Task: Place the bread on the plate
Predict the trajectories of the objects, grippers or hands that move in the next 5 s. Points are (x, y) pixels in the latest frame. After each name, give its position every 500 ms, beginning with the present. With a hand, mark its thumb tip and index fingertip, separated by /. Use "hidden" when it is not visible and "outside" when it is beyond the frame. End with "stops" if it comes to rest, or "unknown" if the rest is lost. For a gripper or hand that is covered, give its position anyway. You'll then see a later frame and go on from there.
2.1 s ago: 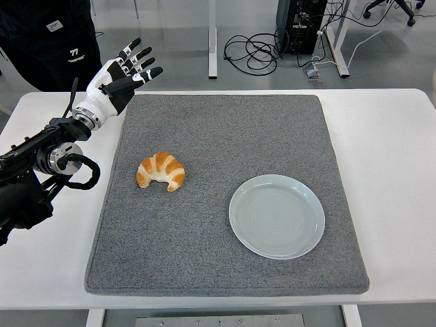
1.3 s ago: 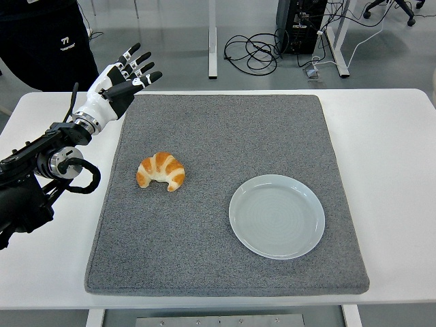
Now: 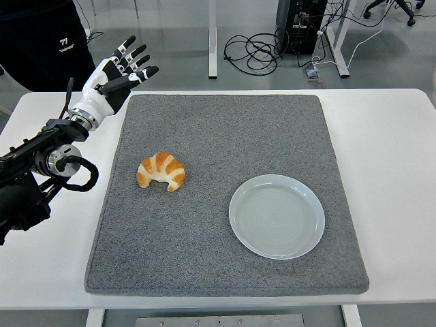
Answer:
croissant bread: (161, 170) (161, 170) (161, 170) (161, 170) (161, 170) (161, 170) (162, 169) (163, 168) (163, 165) (161, 153) (167, 119)
white and black robot hand: (158, 69)/(134, 37) (141, 46)/(118, 5) (165, 71)/(158, 16) (160, 133)/(180, 75) (155, 167)/(177, 114) (160, 182)/(178, 131) (167, 183)/(183, 134) (171, 185)/(186, 139) (170, 179)/(181, 146) (169, 166)/(179, 143) (176, 132)/(185, 108)

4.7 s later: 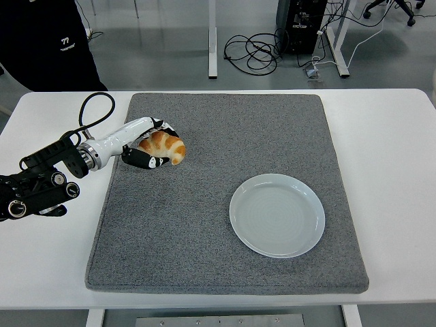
croissant bread: (161, 147) (173, 97) (219, 74) (294, 100) (308, 137) (289, 185) (283, 198) (280, 201) (280, 202) (291, 205) (291, 220)
white and black robot hand: (168, 159)/(178, 137) (183, 110)/(191, 85) (227, 89)/(238, 60) (298, 116)/(316, 88) (312, 153)/(333, 129) (293, 198)/(311, 178) (288, 212)/(305, 190) (286, 214)/(302, 193) (285, 216)/(301, 195) (295, 218)/(315, 188) (282, 221)/(305, 176)

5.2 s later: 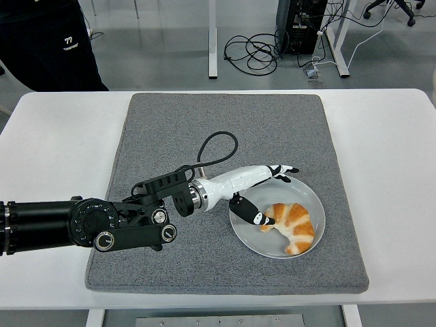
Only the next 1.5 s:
white and black robot hand: (274, 222)/(298, 170) (272, 151)/(270, 93) (212, 87)/(193, 58) (176, 76)/(155, 52)

